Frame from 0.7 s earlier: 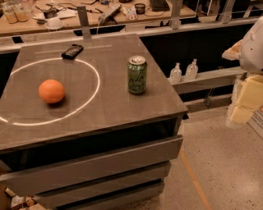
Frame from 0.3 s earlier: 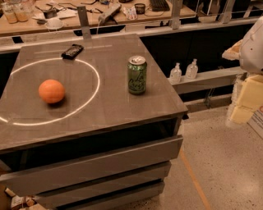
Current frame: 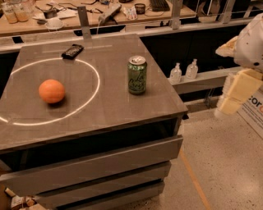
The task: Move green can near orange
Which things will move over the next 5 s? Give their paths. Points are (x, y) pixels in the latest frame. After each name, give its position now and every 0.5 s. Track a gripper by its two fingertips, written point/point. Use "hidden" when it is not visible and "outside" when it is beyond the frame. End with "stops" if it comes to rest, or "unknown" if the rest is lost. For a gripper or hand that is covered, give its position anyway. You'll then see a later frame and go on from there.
green soda can: (137, 75) (137, 75) (137, 75) (137, 75) (137, 75) (137, 75) (137, 75) (137, 76) (135, 78) (123, 74) (95, 69)
robot gripper: (219, 115)/(217, 52) (182, 83)/(195, 37) (165, 70)/(184, 32) (159, 67)/(179, 33) (158, 76)/(171, 41) (152, 84)/(162, 51) (143, 87)/(147, 56) (134, 87)/(134, 60) (129, 84)/(129, 69) (116, 78)/(117, 66) (87, 72)/(89, 60)

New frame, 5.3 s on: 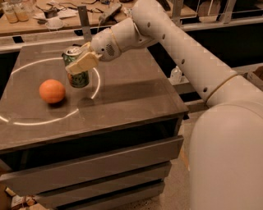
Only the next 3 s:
green soda can: (76, 67) (71, 74) (72, 79) stops
robot gripper: (68, 70)/(70, 59) (62, 76)/(65, 65) (63, 80)/(66, 69) (63, 81)/(66, 68) (66, 83)/(69, 65) (79, 86)/(86, 56) (101, 82)/(119, 42)

